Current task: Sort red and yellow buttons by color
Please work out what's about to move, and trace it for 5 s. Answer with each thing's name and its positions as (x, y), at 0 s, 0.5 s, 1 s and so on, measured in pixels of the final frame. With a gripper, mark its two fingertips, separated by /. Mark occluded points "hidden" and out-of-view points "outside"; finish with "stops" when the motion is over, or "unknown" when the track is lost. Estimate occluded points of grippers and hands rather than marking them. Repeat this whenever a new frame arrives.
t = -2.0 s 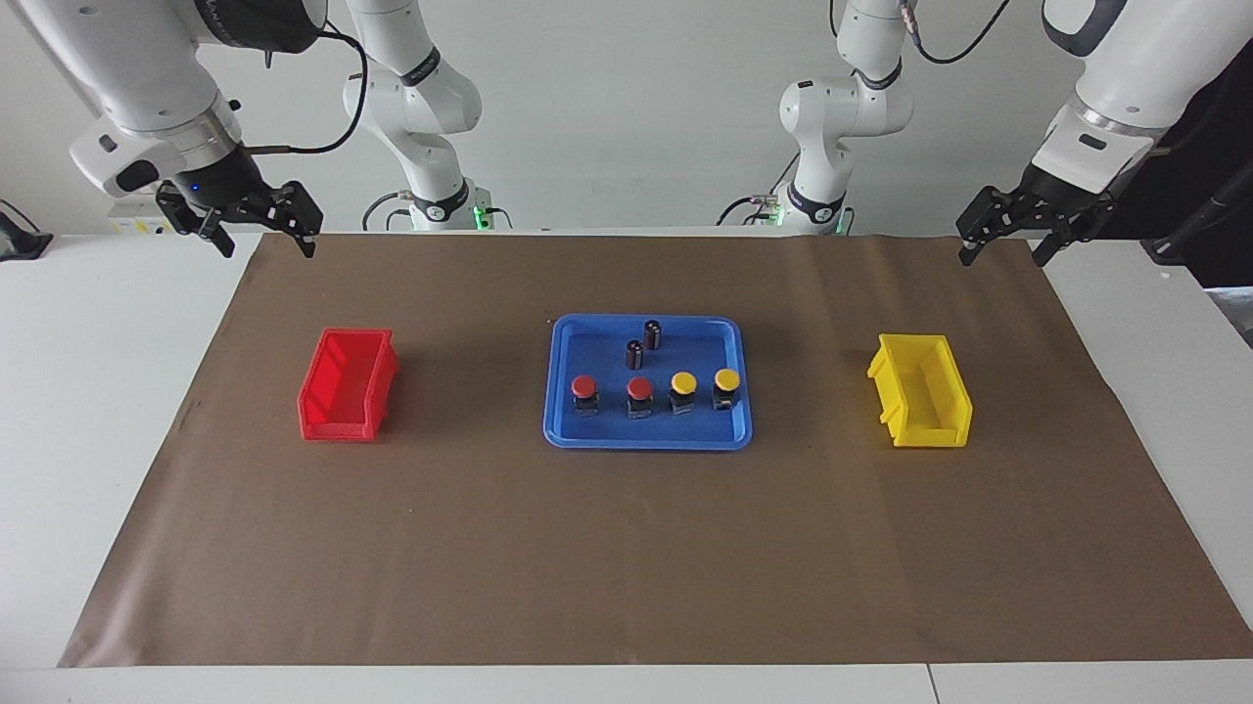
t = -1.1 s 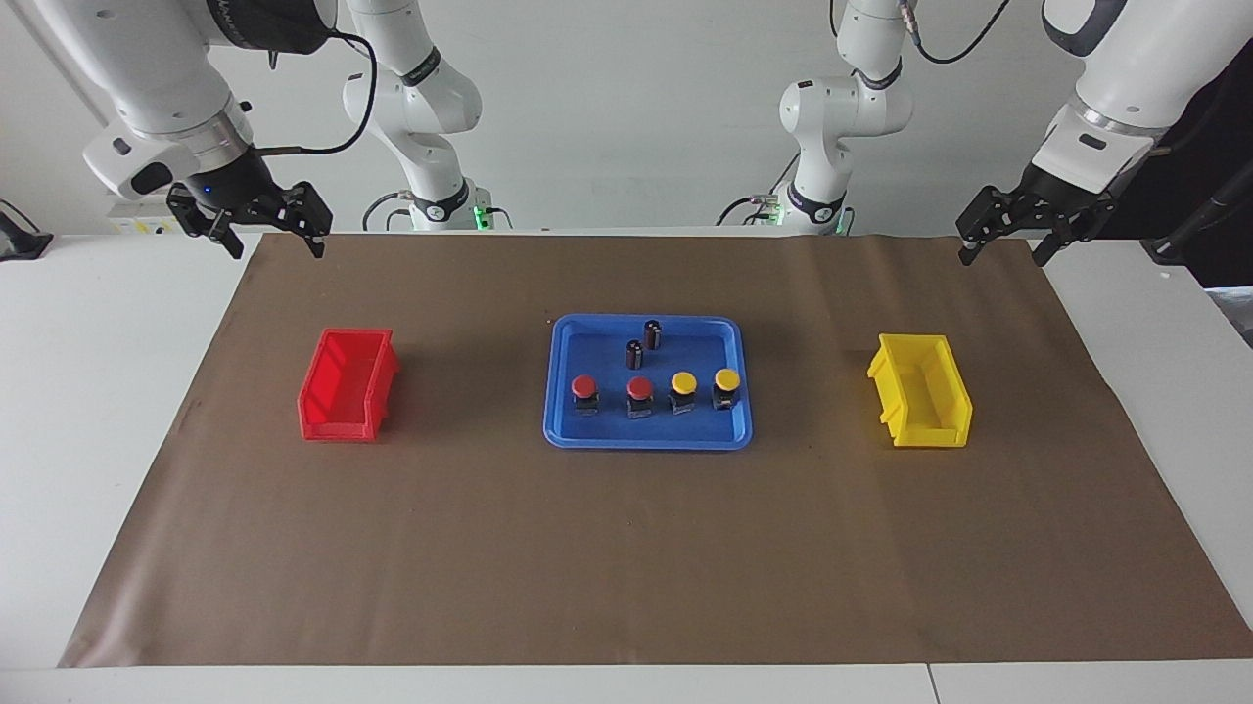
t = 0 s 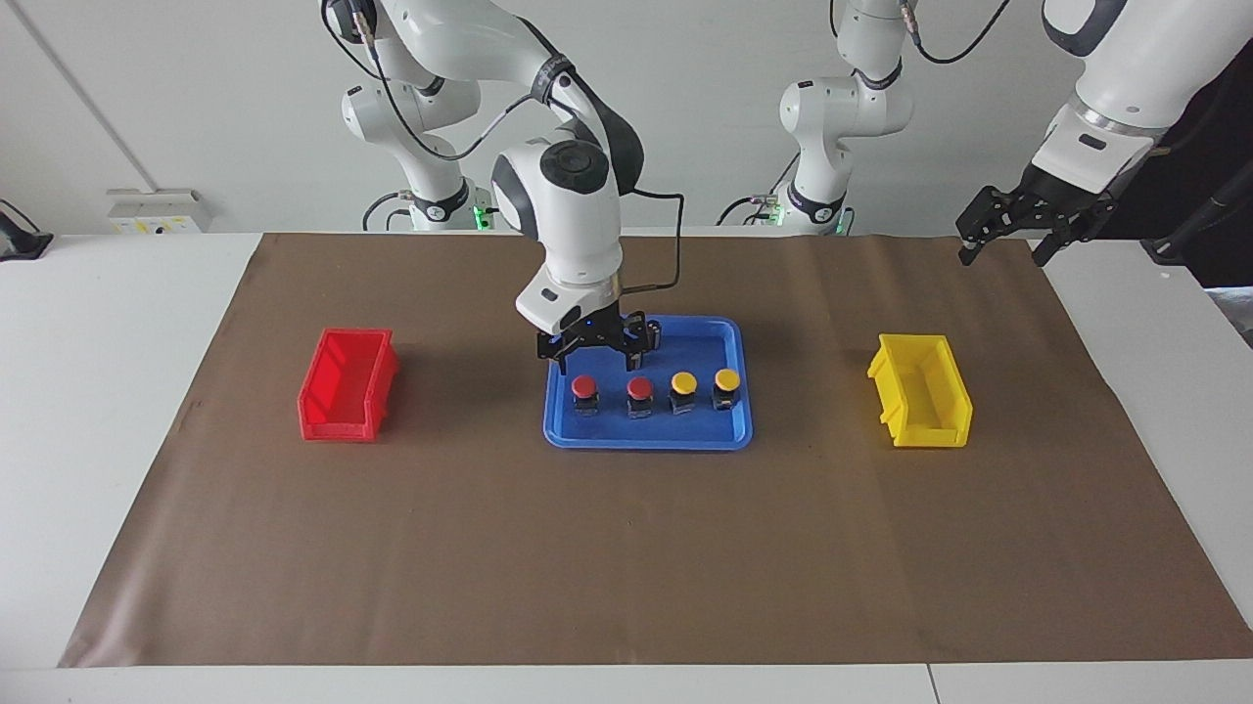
red button: (583, 393) (583, 393) (583, 393) (584, 395) (441, 359) (326, 337) (339, 349) (347, 358) stops
yellow button: (724, 389) (724, 389) (724, 389) (724, 389) (724, 389) (724, 389) (724, 389) (724, 389) (726, 388) (728, 386) (778, 364)
robot's left gripper: (969, 260)/(1037, 260) (966, 259)/(1034, 260) (968, 259)/(1036, 260) (966, 261)/(1034, 260) (855, 313)/(915, 310) (711, 346)/(758, 343) (706, 372)/(748, 369) (710, 379)/(752, 375) (710, 383)/(750, 380) (715, 386)/(738, 384) (762, 355)/(787, 352)
robot's right gripper: (566, 371)/(625, 368) (562, 380)/(610, 378) (563, 389)/(606, 387) (575, 393)/(598, 393) (436, 359)/(464, 356) (311, 336)/(337, 331) (330, 350)/(355, 345) (337, 358)/(360, 354) (330, 360)/(366, 354) (300, 344)/(363, 330) (445, 338)/(510, 332)

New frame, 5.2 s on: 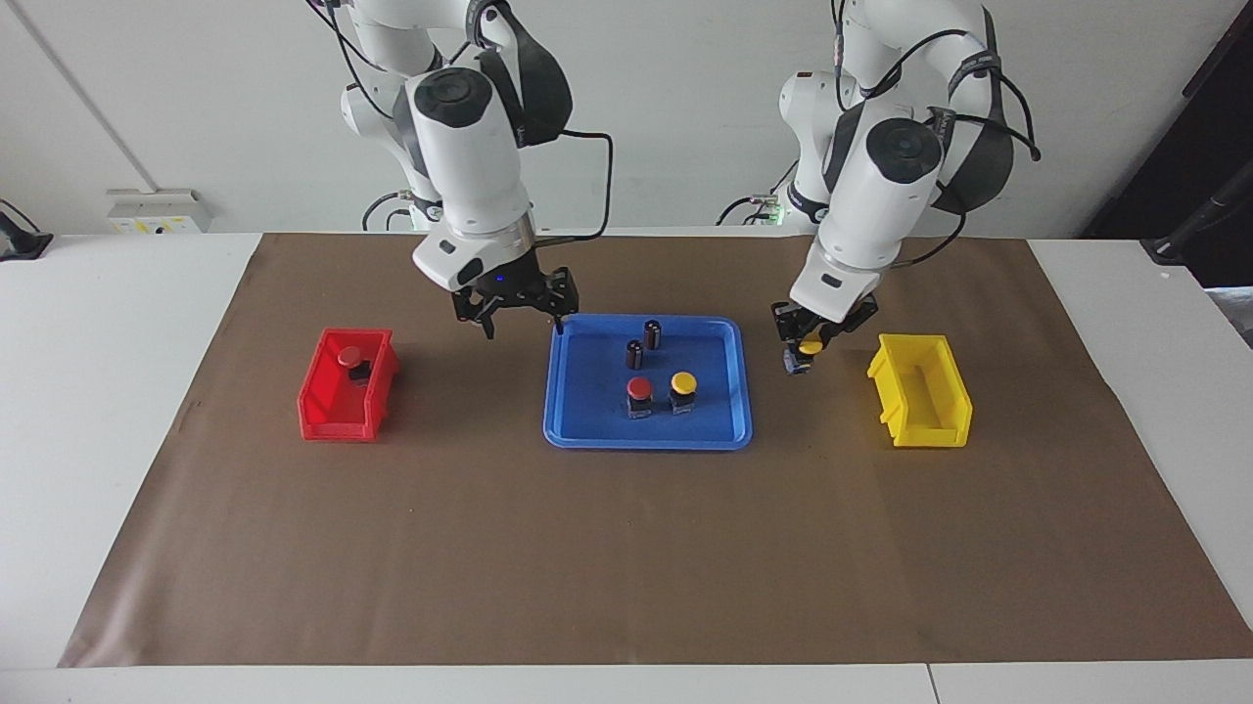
red button: (638, 395) (638, 395) (638, 395) (638, 395) (638, 395) (555, 388) (403, 376) (332, 377) (338, 384) (345, 389) (348, 391)
yellow button: (803, 354) (927, 361) (933, 368) (920, 371) stops
yellow button: (683, 391) (683, 391) (683, 391) (683, 391) (683, 391) (683, 391) (683, 391) (683, 391) (683, 391) (702, 390) (809, 374)
robot's left gripper: (803, 348)/(829, 345) (921, 354)/(947, 353) (926, 365)/(950, 364) (910, 367)/(933, 366) (915, 367)/(957, 365) (961, 303)/(1027, 303) (848, 333)/(910, 330) (691, 374)/(745, 367) (660, 385)/(712, 378) (674, 391)/(696, 388) (810, 365)/(837, 364)
robot's right gripper: (505, 336)/(569, 332) (591, 369)/(651, 370) (611, 394)/(663, 394) (615, 401)/(657, 400) (621, 397)/(653, 396) (596, 388)/(622, 388) (333, 364)/(362, 357) (325, 382)/(352, 376) (324, 387)/(349, 380) (329, 395)/(354, 389) (305, 387)/(361, 373)

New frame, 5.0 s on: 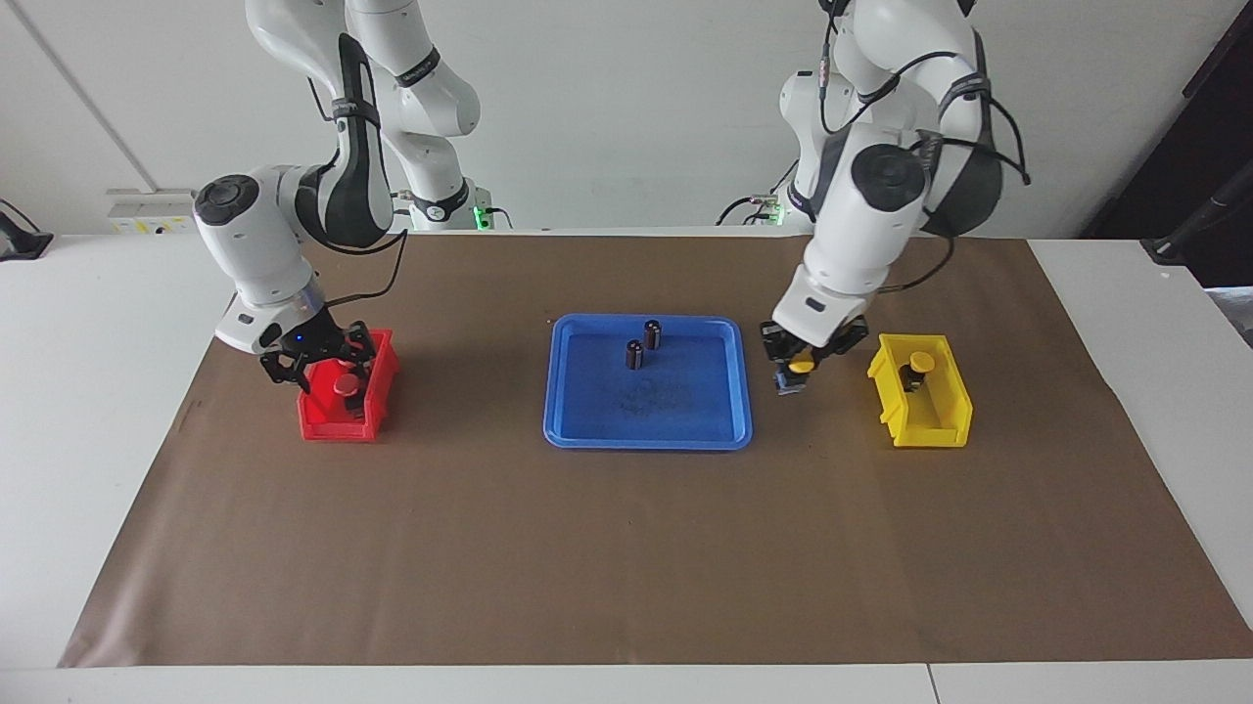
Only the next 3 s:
yellow button: (795, 374) (944, 374) (953, 392) (934, 401) stops
robot's left gripper: (786, 368)/(812, 365) (938, 366)/(965, 366) (948, 386)/(973, 385) (926, 398)/(949, 398) (918, 406)/(942, 406) (916, 408)/(950, 407) (937, 393)/(994, 392)
robot's right gripper: (310, 390)/(362, 377) (252, 317)/(321, 302) (217, 260)/(292, 250) (233, 258)/(310, 250) (226, 253)/(302, 246) (211, 253)/(287, 248) (211, 253)/(287, 248)

